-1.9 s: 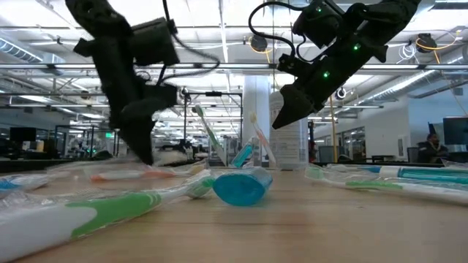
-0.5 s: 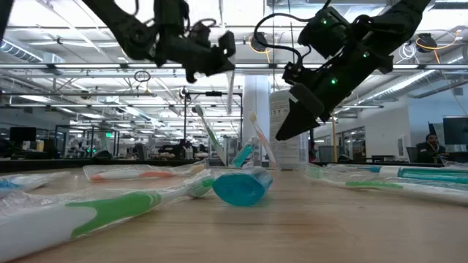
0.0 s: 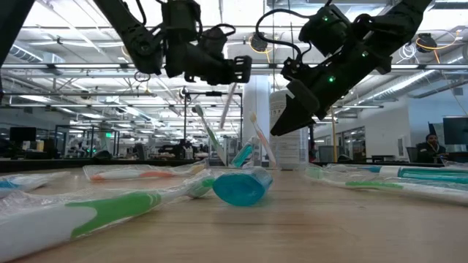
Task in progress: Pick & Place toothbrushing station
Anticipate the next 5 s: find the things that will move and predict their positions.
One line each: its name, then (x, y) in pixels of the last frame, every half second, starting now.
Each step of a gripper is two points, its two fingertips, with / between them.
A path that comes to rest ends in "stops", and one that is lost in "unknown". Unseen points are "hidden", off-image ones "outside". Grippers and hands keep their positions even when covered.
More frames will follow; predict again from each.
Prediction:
wrapped pink toothbrush: (232, 93) (230, 96) (230, 121) (230, 124) (229, 128) (230, 132) (233, 135) hidden hidden hidden hidden
robot's left gripper: (236, 77)/(236, 77) (233, 82)/(233, 82) (237, 102)/(237, 102) (239, 98)/(240, 98) (235, 108)/(236, 109) (227, 106)/(235, 109) (222, 78)/(231, 76) (235, 65)/(242, 51) (242, 140)/(255, 128) (238, 175)/(262, 160) (237, 188)/(254, 179)
robot's right gripper: (275, 132)/(279, 132) (271, 128)/(277, 129) (269, 125)/(274, 125) (270, 126)/(275, 126) (269, 126)/(275, 126) (271, 127)/(276, 128) (274, 131)/(279, 131) (274, 131)/(279, 132) (282, 137)/(287, 139) (292, 144)/(296, 146) (284, 132)/(288, 137)

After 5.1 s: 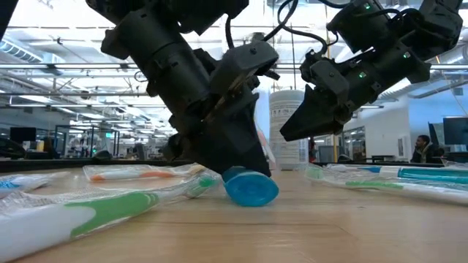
small blue mouthwash bottle: (247, 186) (244, 185) (246, 185) (253, 186) (254, 186) (254, 186) (254, 177) (242, 131) (231, 86) (231, 94) (233, 112)
wrapped green and white toothbrush: (102, 211) (86, 212) (92, 212) (82, 213) stops
robot's left gripper: (239, 185)/(252, 178) (234, 85)/(225, 74) (210, 172)/(189, 179) (223, 158)/(204, 166) (232, 144)/(200, 152) (235, 176)/(199, 185) (224, 184)/(208, 188) (227, 105)/(216, 112) (225, 61)/(216, 69) (235, 83)/(229, 90) (234, 101)/(227, 106)

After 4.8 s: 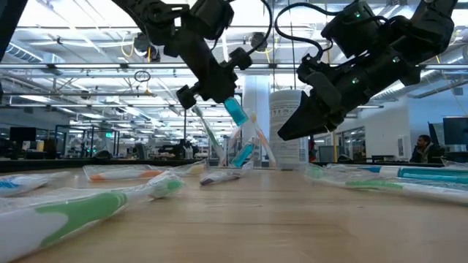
small blue mouthwash bottle: (233, 107) (234, 120) (238, 127) (237, 134) (235, 139) (234, 140) (234, 140) (234, 140) (238, 140) (238, 140) (238, 144)
robot's left gripper: (233, 95)/(226, 100) (236, 108)/(229, 112) (238, 113)/(231, 118) (239, 116)/(229, 122) (253, 97)/(240, 110) (240, 75)/(241, 85) (228, 104)/(230, 105) (223, 116)/(224, 117) (230, 119)/(231, 119) (231, 119)/(231, 119) (230, 113)/(230, 113)

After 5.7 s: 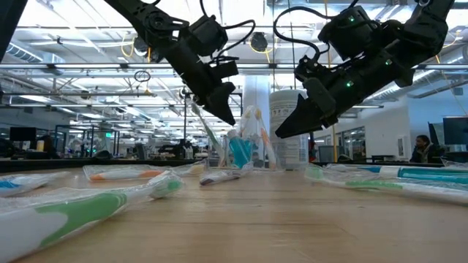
small blue mouthwash bottle: (238, 148) (240, 149) (243, 149) (246, 150) stops
robot's left gripper: (233, 123)/(233, 123) (233, 128)/(233, 128) (228, 131)/(228, 131) (238, 133)/(238, 133) (242, 129)/(242, 129) (252, 113)/(252, 113) (249, 119)/(249, 119) (250, 129)/(250, 129) (246, 135)/(246, 135) (236, 123)/(236, 123) (218, 65)/(218, 65)

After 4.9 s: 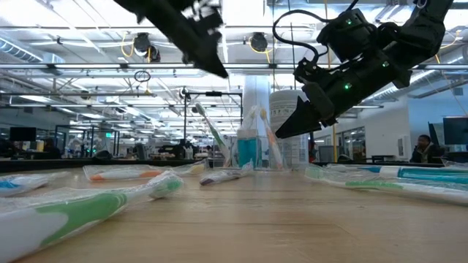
wrapped blue toothbrush: (363, 169) (363, 169) (363, 169) (363, 169) (363, 169) (355, 160) (313, 130) (270, 99) (277, 121) (285, 128) (284, 128)
robot's left gripper: (226, 76)/(227, 76) (175, 41)/(175, 40) (170, 59)/(170, 57) (179, 48)/(179, 47) (179, 47)/(179, 46) (174, 60)/(175, 59) (170, 67)/(171, 66) (174, 60)/(174, 59) (180, 44)/(181, 44) stops
robot's right gripper: (279, 134)/(282, 134) (286, 85)/(286, 91) (345, 142)/(349, 139) (348, 153)/(355, 149) (354, 171)/(359, 167) (336, 154)/(336, 154) (281, 51)/(281, 52) (263, 81)/(263, 81) (269, 106)/(270, 106) (284, 106)/(288, 106) (282, 113)/(292, 111)

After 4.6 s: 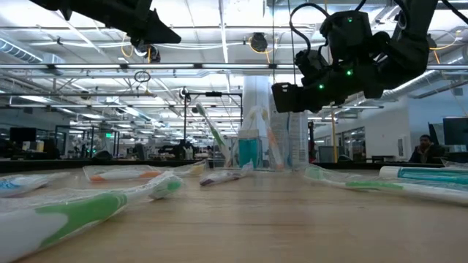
wrapped blue toothbrush: (287, 129) (284, 128) (278, 125) stops
wrapped blue and white toothbrush: (20, 183) (20, 183) (20, 183) (20, 183) (20, 183) (21, 183) (23, 186) (33, 146) (165, 9) (217, 19) (247, 58)
robot's left gripper: (181, 41)/(182, 40) (181, 42)/(182, 40) (176, 55)/(177, 53) (171, 45)/(170, 42) (144, 57)/(127, 44) outside outside outside outside outside (253, 45)/(253, 45)
robot's right gripper: (284, 106)/(288, 105) (281, 114)/(292, 112) (290, 97)/(301, 95) (296, 84)/(304, 82) (296, 84)/(303, 82) (296, 84)/(303, 81) (291, 81)/(297, 83) (291, 80)/(296, 84) (292, 83)/(299, 88) (294, 85)/(298, 91) (295, 89)/(300, 94)

